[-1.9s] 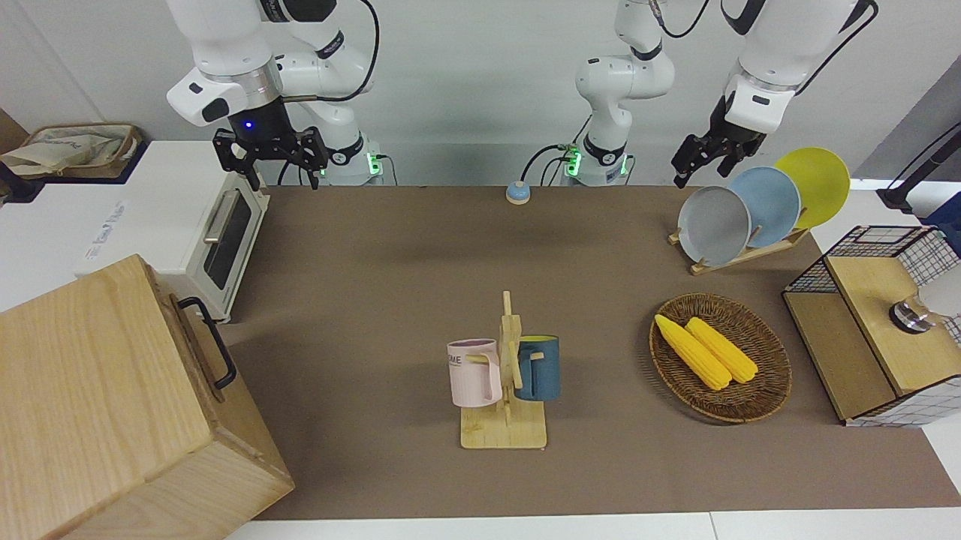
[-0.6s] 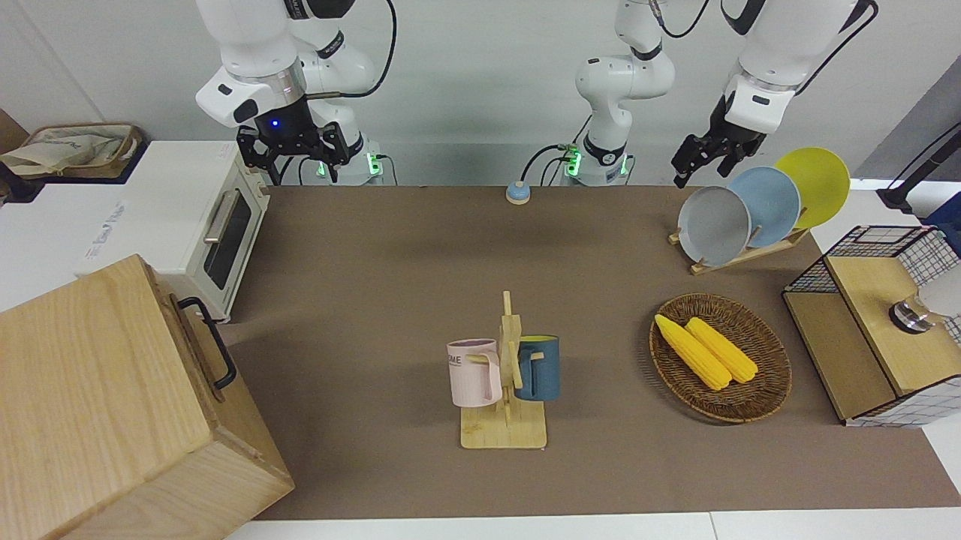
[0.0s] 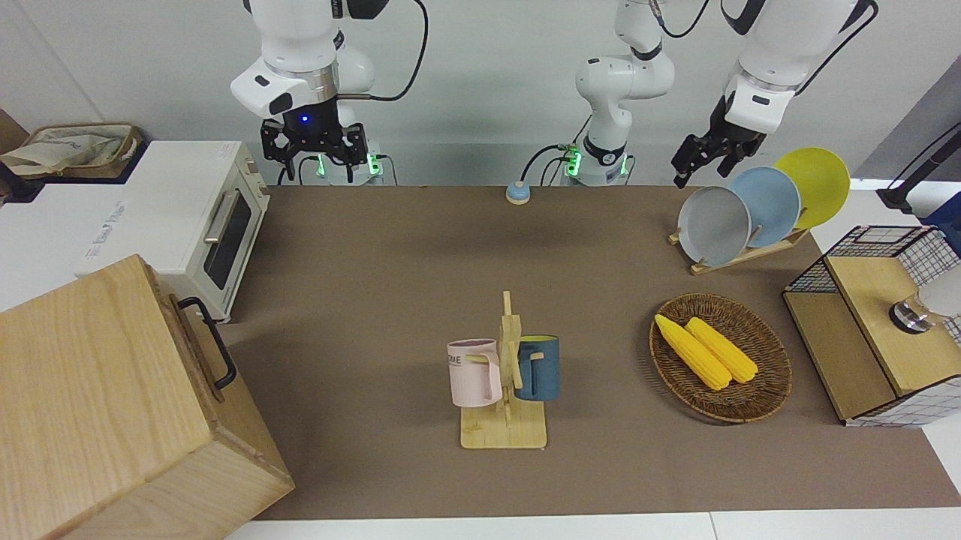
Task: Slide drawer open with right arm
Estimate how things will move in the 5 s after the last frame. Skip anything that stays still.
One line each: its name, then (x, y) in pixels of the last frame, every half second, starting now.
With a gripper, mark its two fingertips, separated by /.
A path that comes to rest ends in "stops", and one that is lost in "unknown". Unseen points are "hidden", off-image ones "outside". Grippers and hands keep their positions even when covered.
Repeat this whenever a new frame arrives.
robot's right gripper: (294, 177)/(348, 179) (308, 178)/(360, 190) (311, 190)/(355, 209) (310, 214)/(341, 237) (316, 238)/(337, 260) (309, 248)/(326, 272) (280, 273)/(296, 295) (250, 294)/(269, 315) (209, 316)/(231, 334) (202, 329)/(214, 339) (206, 335)/(212, 339)

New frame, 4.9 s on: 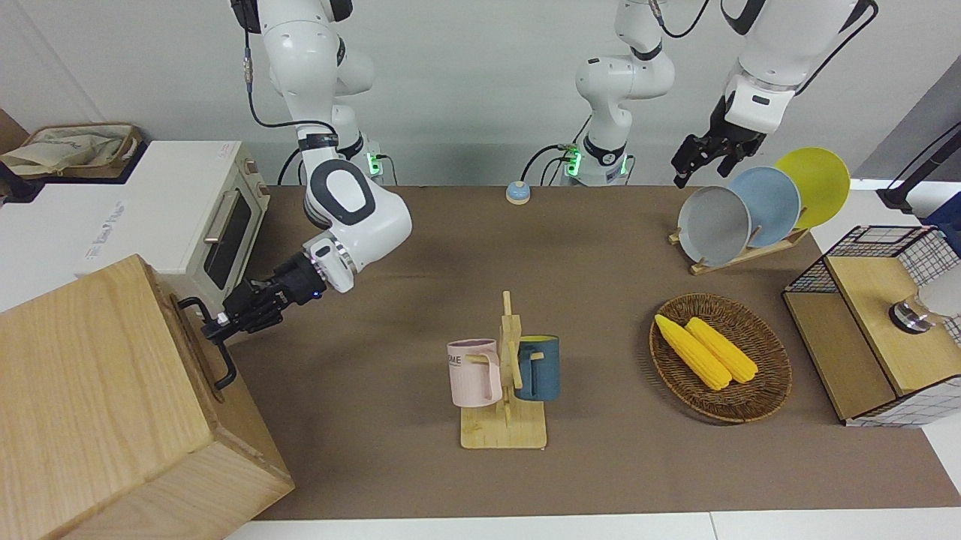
wooden drawer with black handle: (117, 402) (139, 391) (172, 373) (219, 347) (255, 326) (273, 315) stops
small green packet: hidden hidden (204, 340) (253, 314) (290, 293) (308, 282) stops
robot's right gripper: (206, 335)/(211, 339) (214, 332)/(219, 336) (263, 306)/(267, 311) (314, 278)/(318, 283) (350, 256)/(353, 261) (365, 246)/(367, 251) (371, 232)/(377, 244) (378, 214)/(389, 239) (398, 208)/(411, 230) (385, 203)/(416, 219) (339, 200)/(388, 210)

